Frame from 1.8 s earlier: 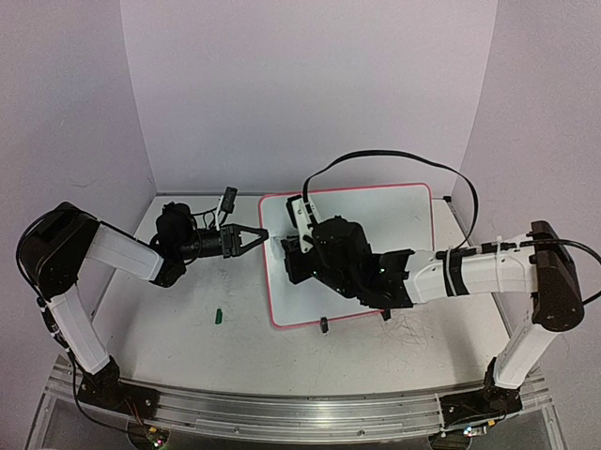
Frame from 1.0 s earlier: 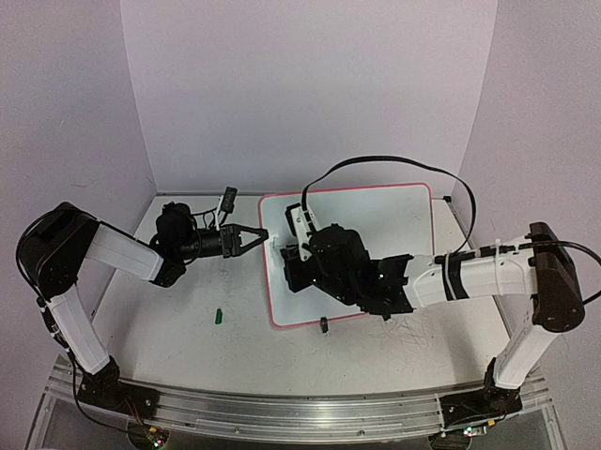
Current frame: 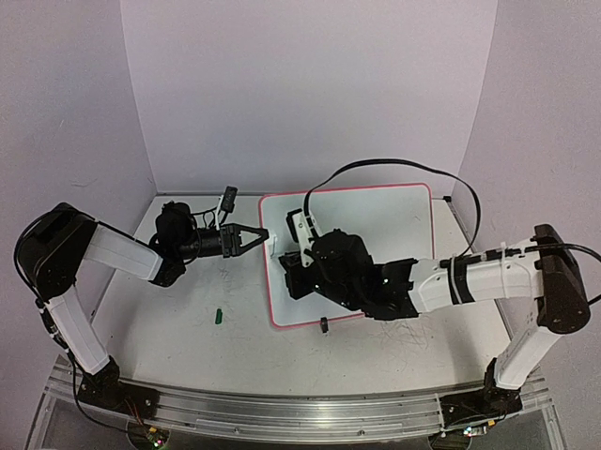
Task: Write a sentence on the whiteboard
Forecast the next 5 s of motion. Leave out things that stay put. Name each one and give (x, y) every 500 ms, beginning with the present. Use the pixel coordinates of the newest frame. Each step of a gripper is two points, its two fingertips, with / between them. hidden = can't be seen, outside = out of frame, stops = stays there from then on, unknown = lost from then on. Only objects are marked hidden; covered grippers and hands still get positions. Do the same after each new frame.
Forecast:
green whiteboard marker: (286, 262) (289, 248) (289, 245) (291, 243) (291, 244) (290, 247) (288, 251) (288, 255) (291, 259) stops
right gripper: (282, 257)/(279, 260) (285, 244)/(282, 246) (284, 240)/(281, 243) (286, 238)/(284, 241) (287, 239)/(285, 242) (286, 243)/(283, 246) (284, 246)/(282, 249) (285, 250)/(282, 253) (288, 254)/(285, 257) stops

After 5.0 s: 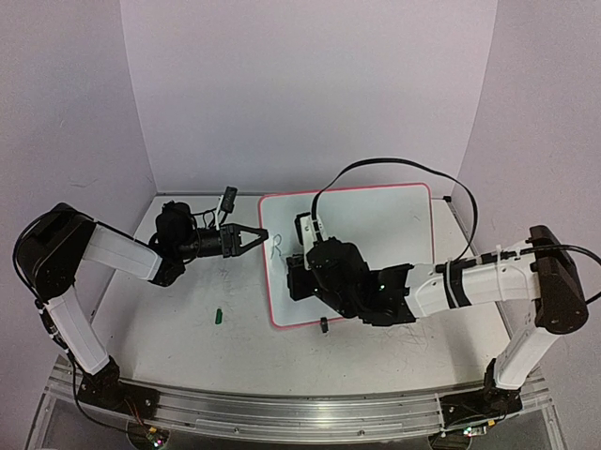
green whiteboard marker: (293, 262) (302, 245) (300, 244) (301, 244) (302, 245) (300, 249) (300, 250) (300, 253) (301, 254) stops
right gripper: (289, 258)/(286, 261) (298, 239)/(295, 242) (295, 238)/(292, 241) (296, 239)/(294, 241) (297, 240)/(295, 243) (296, 244)/(293, 247) (295, 245)/(292, 248) (296, 248)/(293, 250) (297, 248)/(294, 251) stops

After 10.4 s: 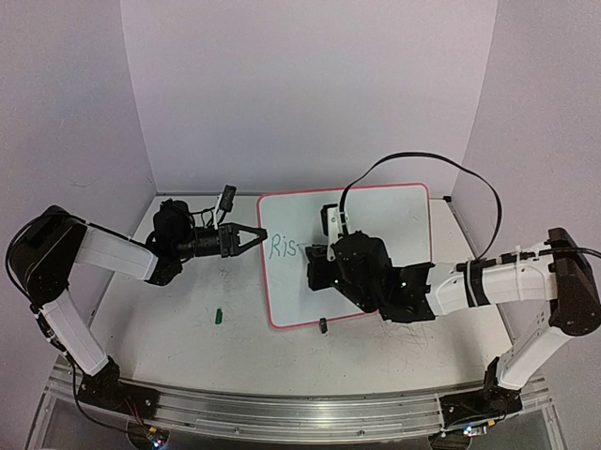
green whiteboard marker: (312, 252) (315, 250) (314, 249) (313, 249) (313, 256) (315, 259) (321, 258) (322, 256) (320, 257) (319, 258) (370, 201)
right gripper: (308, 247)/(305, 249) (311, 245)/(308, 247) (310, 243)/(307, 246) (308, 244)/(306, 246) (308, 250)/(305, 253) (312, 253)/(309, 256) (317, 252)/(314, 255) (318, 251)/(315, 254) (316, 251)/(314, 254) (316, 253)/(313, 256) (364, 195)/(361, 199)

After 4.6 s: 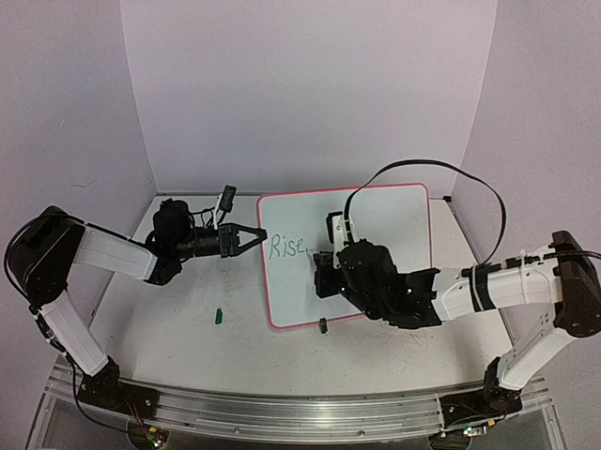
green whiteboard marker: (319, 259) (377, 192) (365, 211) (369, 217) (368, 218) (348, 228) (340, 232) (340, 236) (341, 242) stops
left gripper: (267, 236)/(267, 232) (264, 236)/(264, 232) (263, 229)/(262, 224) (260, 228)/(259, 223) (260, 228)/(260, 223) (267, 229)/(266, 224) (275, 230)/(274, 225) (278, 230)/(277, 225) stops
right gripper: (316, 253)/(313, 256) (371, 186)/(368, 190) (360, 204)/(357, 209) (363, 211)/(360, 215) (362, 212)/(359, 216) (342, 221)/(339, 226) (335, 225)/(332, 230) (335, 230)/(332, 235) (335, 237)/(332, 241) stops

